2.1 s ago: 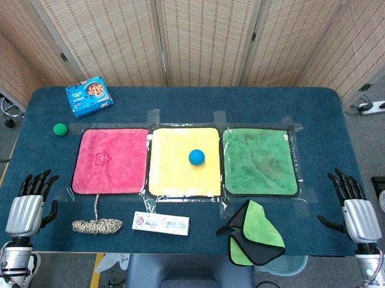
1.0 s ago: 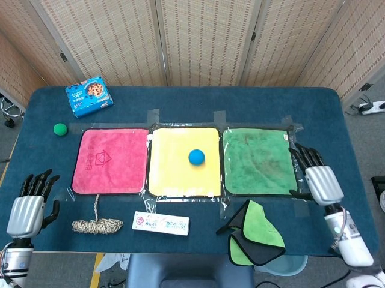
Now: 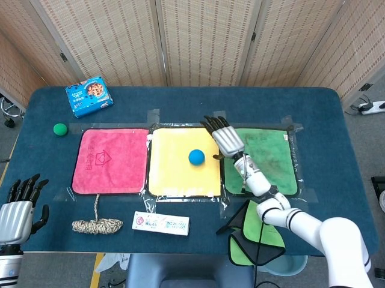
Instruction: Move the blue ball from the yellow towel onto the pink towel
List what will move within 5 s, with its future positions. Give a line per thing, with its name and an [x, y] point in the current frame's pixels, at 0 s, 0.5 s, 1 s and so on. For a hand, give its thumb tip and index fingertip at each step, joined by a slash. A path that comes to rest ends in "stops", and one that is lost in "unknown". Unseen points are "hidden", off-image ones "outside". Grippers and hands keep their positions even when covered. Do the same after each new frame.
blue ball: [197, 157] [197, 157] [195, 157] [184, 157] [176, 158] [178, 157] [178, 157] [178, 157] [178, 157] [178, 157] hidden
left robot hand: [46, 205]/[48, 180] [44, 206]/[46, 181] [41, 207]/[43, 182] [40, 208]/[42, 183] [43, 205]/[45, 180] [64, 190]/[70, 166] [107, 172]/[122, 154] [153, 166]/[172, 152] [173, 165]/[192, 151] [178, 166]/[193, 154] [182, 169]/[194, 160]
right robot hand: [213, 156]/[200, 122] [208, 155]/[194, 122] [204, 155]/[191, 122] [193, 158]/[178, 125] [184, 160]/[167, 128] [211, 158]/[195, 124] [269, 169]/[260, 129] [287, 182]/[280, 141] [290, 186]/[282, 145] [292, 187]/[285, 146] [292, 188]/[285, 147]

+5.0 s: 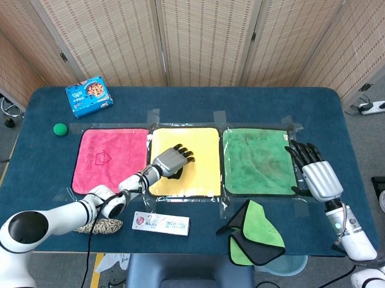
blue ball: hidden hidden hidden hidden hidden hidden hidden [133, 159] hidden hidden [125, 157]
left robot hand: [182, 169]/[194, 160] [182, 167]/[192, 161] [179, 167]/[185, 163] [164, 166]/[169, 163] [161, 167]/[167, 164] [161, 180]/[168, 176] [154, 175]/[161, 169] [145, 173]/[151, 168] [138, 171]/[144, 163] [131, 164]/[139, 154] [106, 159]/[116, 144]
right robot hand: [292, 188]/[285, 147] [294, 189]/[289, 148] [295, 189]/[290, 148] [294, 189]/[288, 148] [292, 190]/[288, 148] [292, 190]/[288, 149] [293, 190]/[289, 149] [292, 190]/[288, 149] [293, 191]/[289, 149] [298, 191]/[295, 150] [307, 196]/[306, 153]

